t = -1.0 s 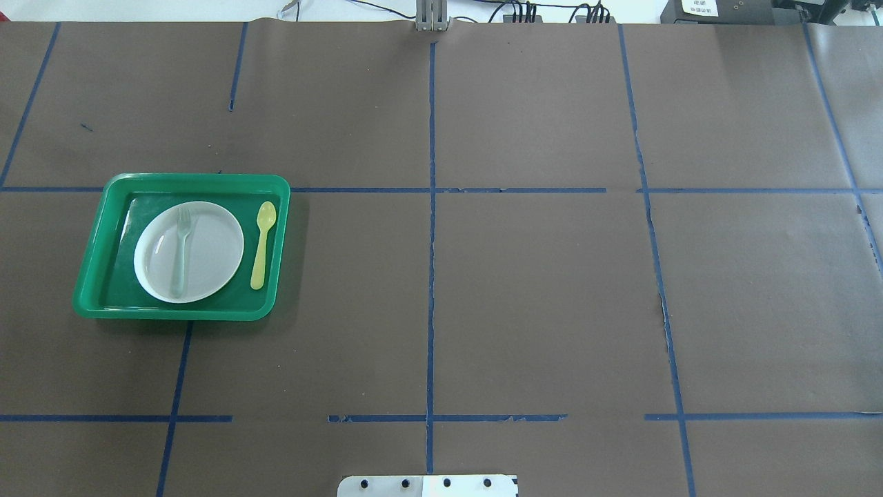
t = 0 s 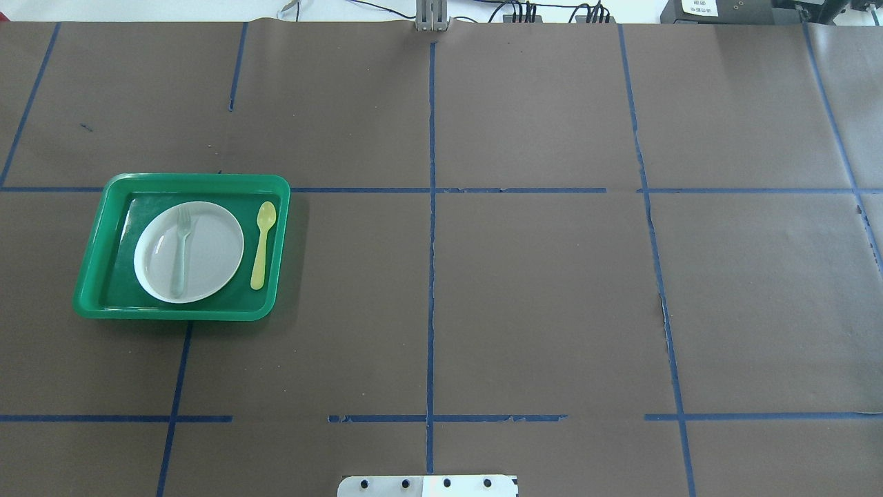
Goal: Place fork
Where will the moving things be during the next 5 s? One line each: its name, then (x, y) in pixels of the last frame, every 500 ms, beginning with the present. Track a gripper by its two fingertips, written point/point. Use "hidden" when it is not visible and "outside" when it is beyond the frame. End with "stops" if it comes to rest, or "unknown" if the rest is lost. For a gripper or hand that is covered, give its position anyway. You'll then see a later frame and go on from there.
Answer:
pale green plastic fork: (182, 250) (182, 250) (182, 250) (182, 250) (182, 250) (182, 250) (181, 250) (162, 247) (137, 243) (111, 239) (117, 243)
robot's left gripper: outside (27, 164)/(82, 171) (122, 222)/(174, 220) (153, 252)/(198, 249) (161, 264)/(199, 262) (165, 267)/(198, 266) (175, 269)/(187, 268) (165, 257)/(176, 256) (109, 247)/(121, 247) (101, 254)/(112, 255) (92, 251)/(123, 252)

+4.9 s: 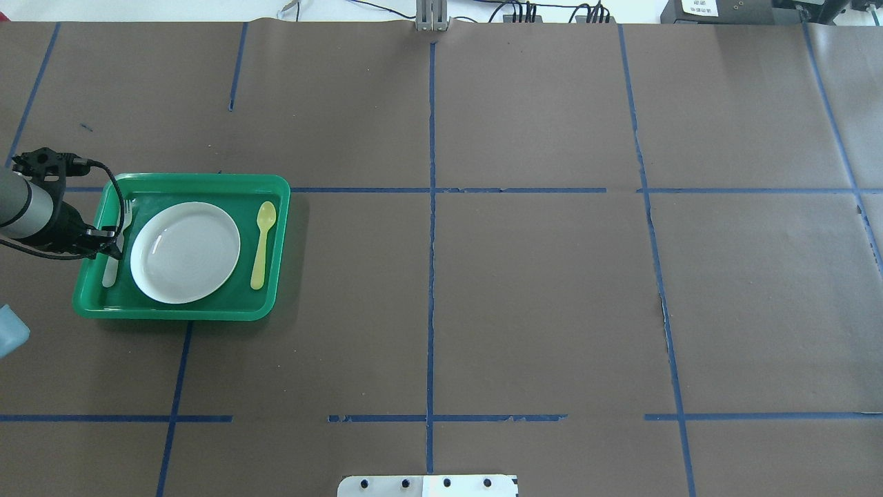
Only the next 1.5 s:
robot's left gripper: (98, 253)/(117, 254) (51, 222)/(104, 228) outside outside

